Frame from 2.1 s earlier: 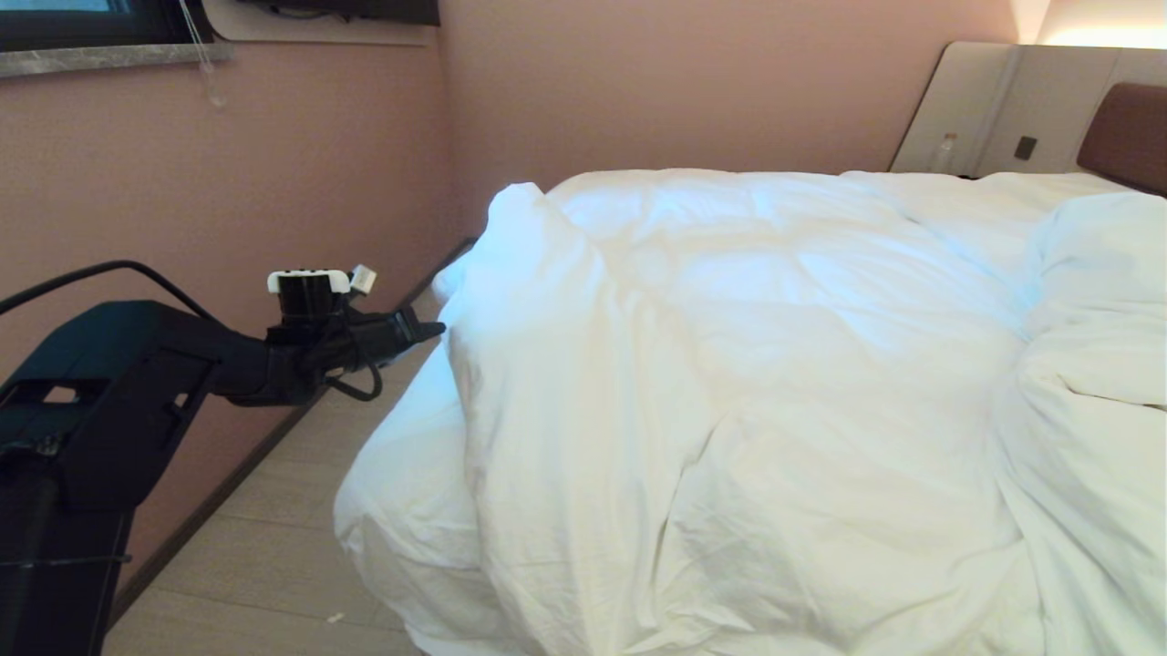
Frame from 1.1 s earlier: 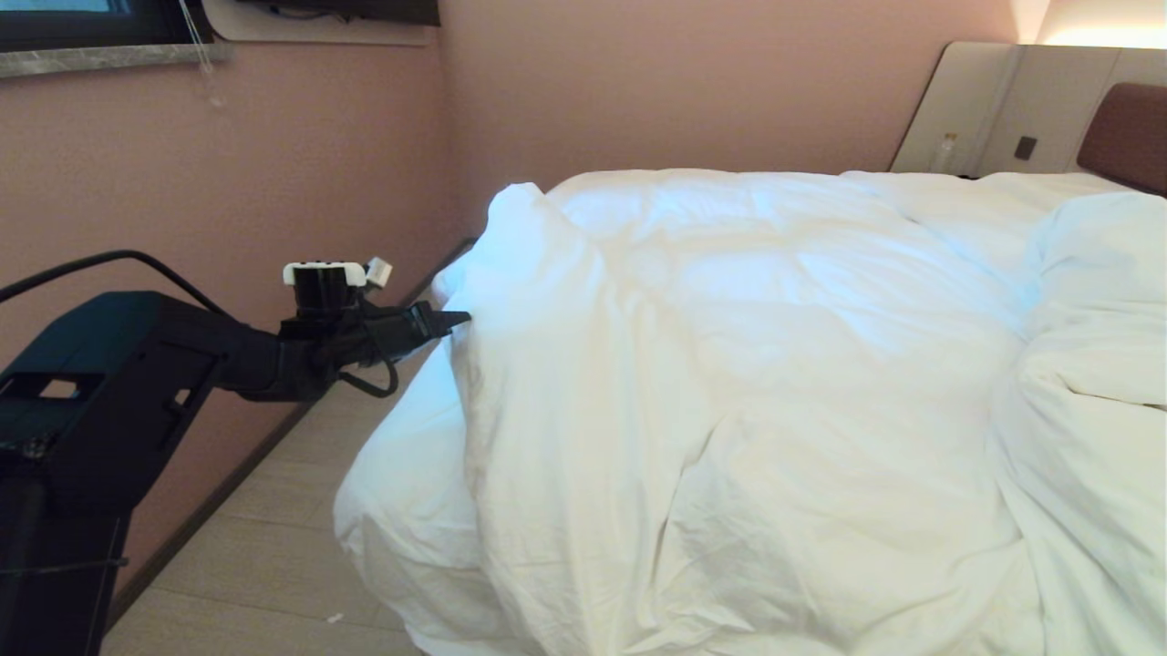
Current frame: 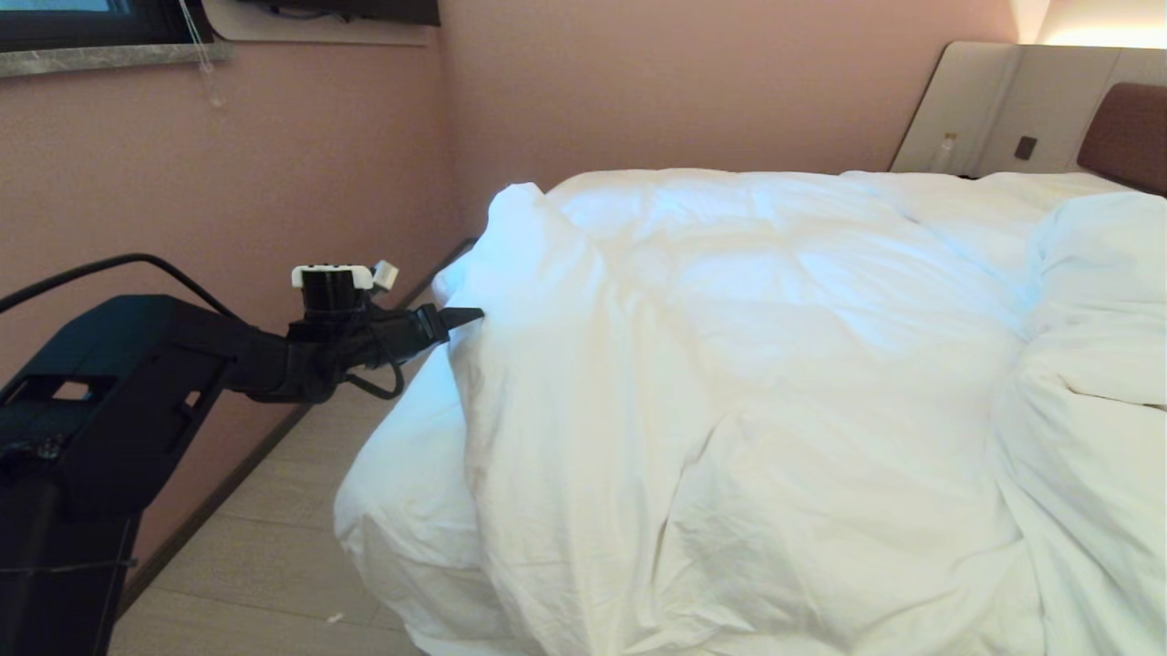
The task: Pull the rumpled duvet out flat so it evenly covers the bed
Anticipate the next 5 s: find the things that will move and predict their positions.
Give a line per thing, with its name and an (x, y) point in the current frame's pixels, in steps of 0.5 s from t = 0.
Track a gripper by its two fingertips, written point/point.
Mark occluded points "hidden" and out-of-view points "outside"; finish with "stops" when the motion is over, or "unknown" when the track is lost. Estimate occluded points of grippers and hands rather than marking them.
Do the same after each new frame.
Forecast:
white duvet: (817, 414) (817, 414) (819, 414) (819, 414) (819, 415) (818, 415) (815, 415) (810, 416) (788, 420) (748, 428) (726, 443)
robot's left gripper: (455, 340)/(490, 317) (481, 352)/(518, 330) (494, 360)/(534, 338) (500, 362)/(533, 343) (515, 351)/(517, 350) (514, 345)/(515, 344) (512, 338)/(514, 337) (489, 331)/(491, 330) (437, 323)/(439, 322) (351, 351)/(354, 350) (265, 374)/(269, 373)

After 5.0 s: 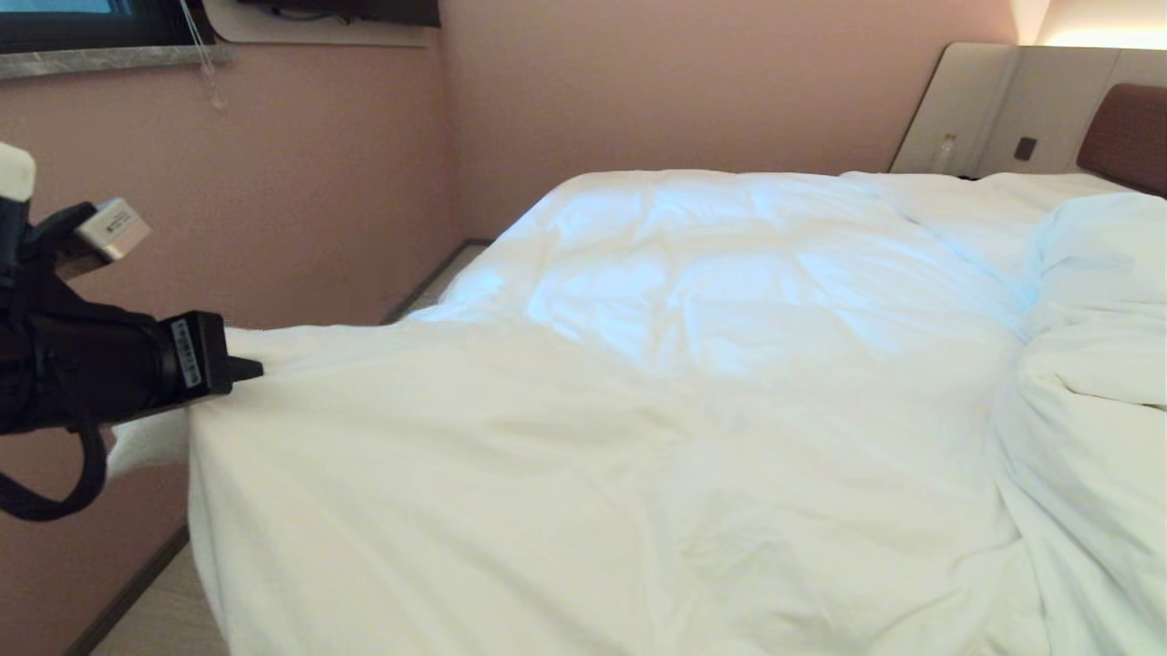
white duvet: (726, 443) (726, 446) (736, 444) (755, 437) stops
robot's left gripper: (265, 374)/(269, 373) (256, 402)/(260, 401) (217, 437)/(262, 429) (150, 475)/(251, 468) (147, 443)/(262, 427) (103, 411)/(206, 393) (34, 392)/(38, 392) outside stops

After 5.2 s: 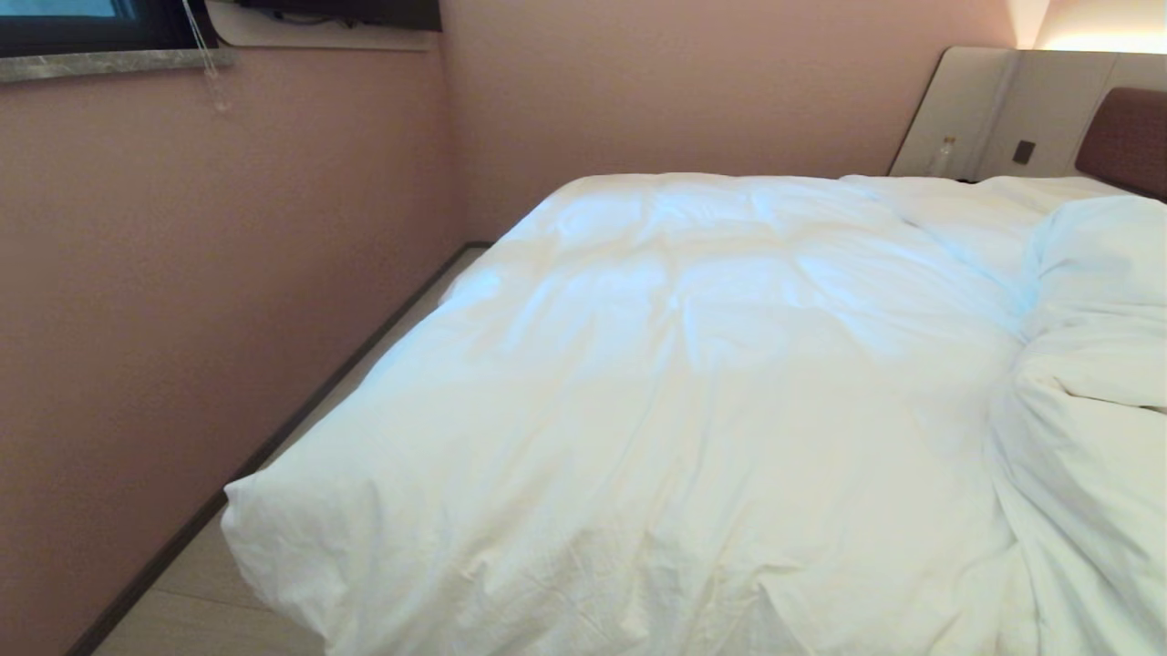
white duvet: (753, 437) (753, 437) (753, 437) (753, 437) (753, 437) (753, 437) (754, 437) (759, 431) (762, 428) (759, 428) (724, 430)

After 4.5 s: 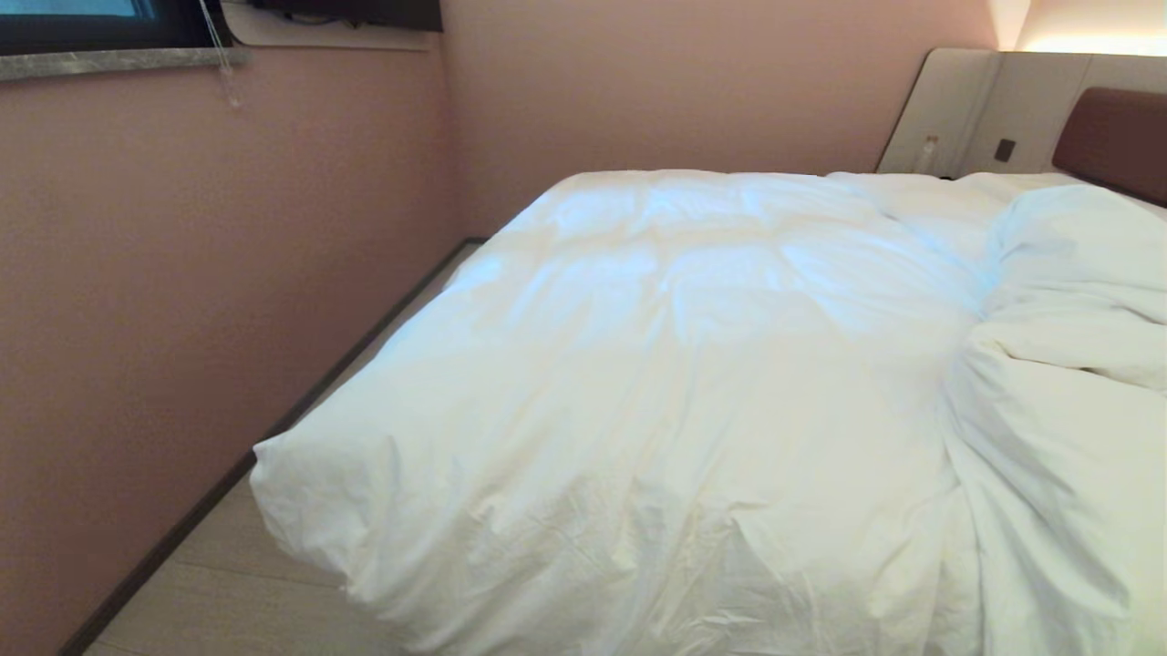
white duvet: (759, 428) (721, 430) (678, 428) (629, 423) (577, 421) (519, 419) (487, 419) stops

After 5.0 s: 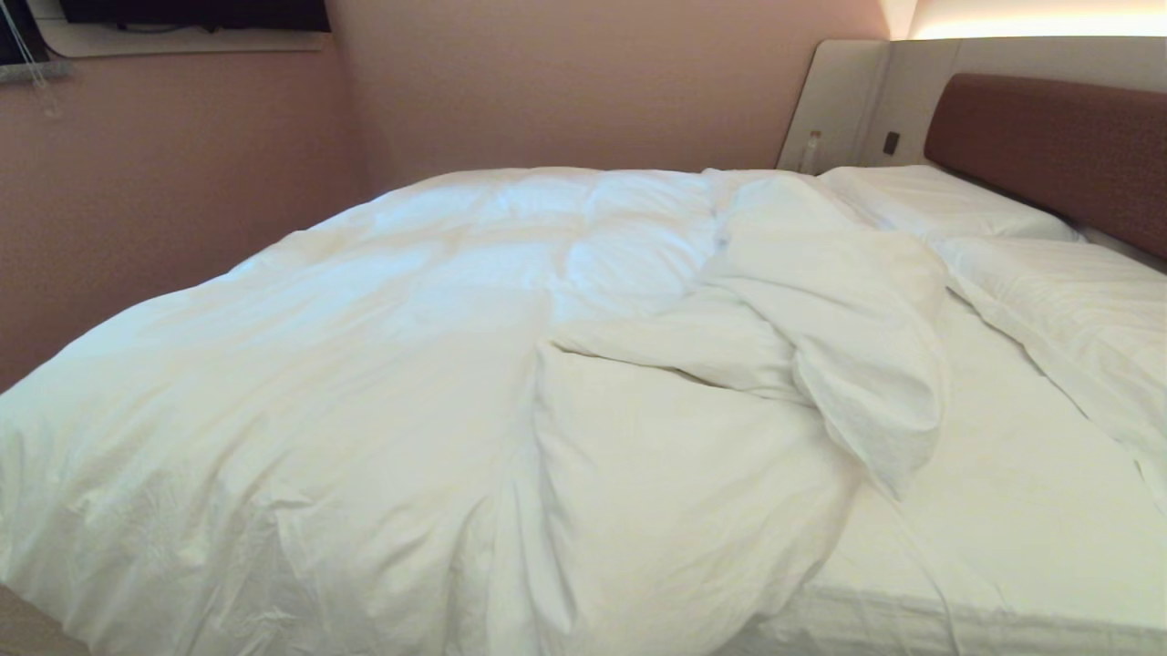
robot's right gripper: outside outside outside outside outside outside (1108, 474)/(1109, 474) (908, 278)/(908, 278) (909, 210)/(938, 231) (964, 201)/(1027, 235) (929, 352)/(1009, 381)

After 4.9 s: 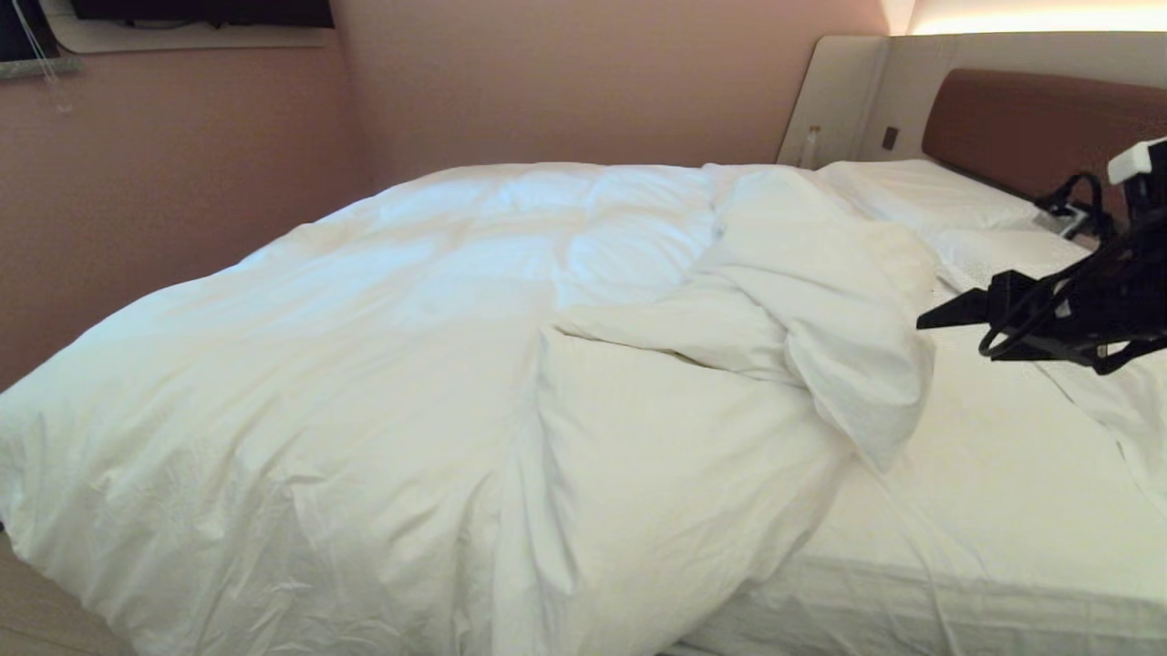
robot's right gripper: (937, 325)/(1016, 353) (926, 380)/(1005, 415) (928, 392)/(989, 431) (912, 378)/(951, 412) (902, 382)/(933, 418) (887, 390)/(915, 422) (880, 382)/(903, 414) (863, 387)/(886, 417) (856, 376)/(879, 408) (857, 369)/(876, 398) (869, 381)/(869, 381)

